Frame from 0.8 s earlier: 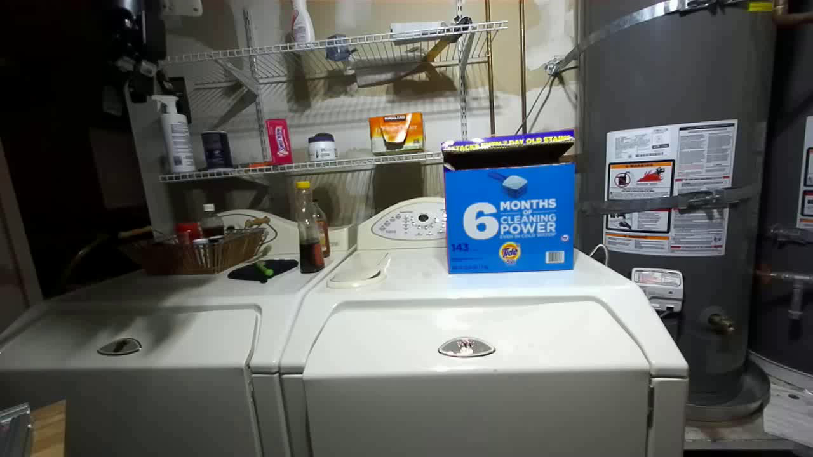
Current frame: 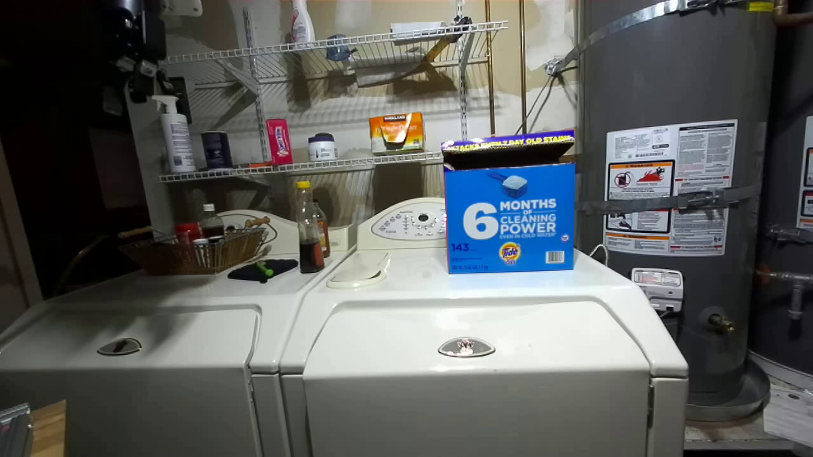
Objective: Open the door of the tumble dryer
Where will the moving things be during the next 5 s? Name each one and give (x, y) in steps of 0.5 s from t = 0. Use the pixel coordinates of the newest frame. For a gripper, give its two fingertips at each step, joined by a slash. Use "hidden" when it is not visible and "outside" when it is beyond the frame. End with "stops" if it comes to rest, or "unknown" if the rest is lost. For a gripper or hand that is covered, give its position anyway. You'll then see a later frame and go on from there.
gripper: (142, 93)/(113, 113) (158, 112)/(142, 131) (205, 173)/(210, 184) (267, 226)/(277, 229) (276, 242)/(287, 242) (288, 245)/(298, 242) (313, 285)/(322, 272) (340, 316)/(348, 299) (351, 319)/(357, 303) (347, 326)/(356, 312) (335, 337)/(340, 324)

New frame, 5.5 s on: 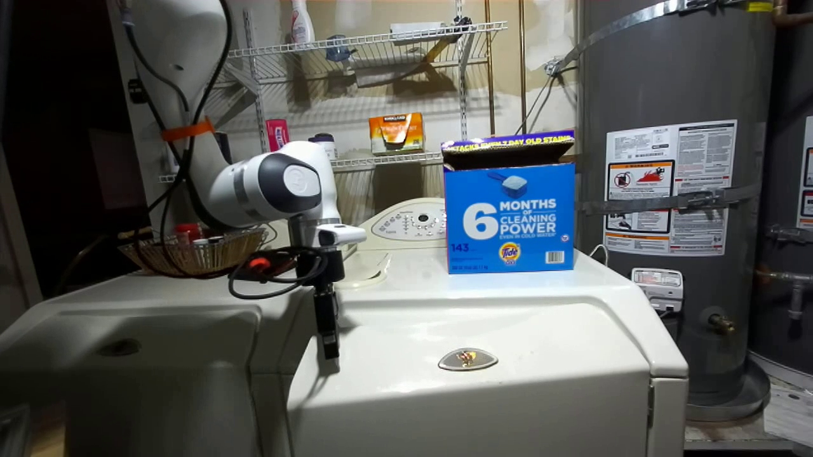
white dryer door: (471, 387) (467, 397) (480, 406) (524, 411) (567, 414) (601, 414) (623, 414) (634, 414) (644, 414) (654, 414) (659, 414)
gripper: (332, 356)/(334, 342) (322, 388)/(317, 368) (312, 444)/(290, 418) outside outside outside outside outside outside outside outside

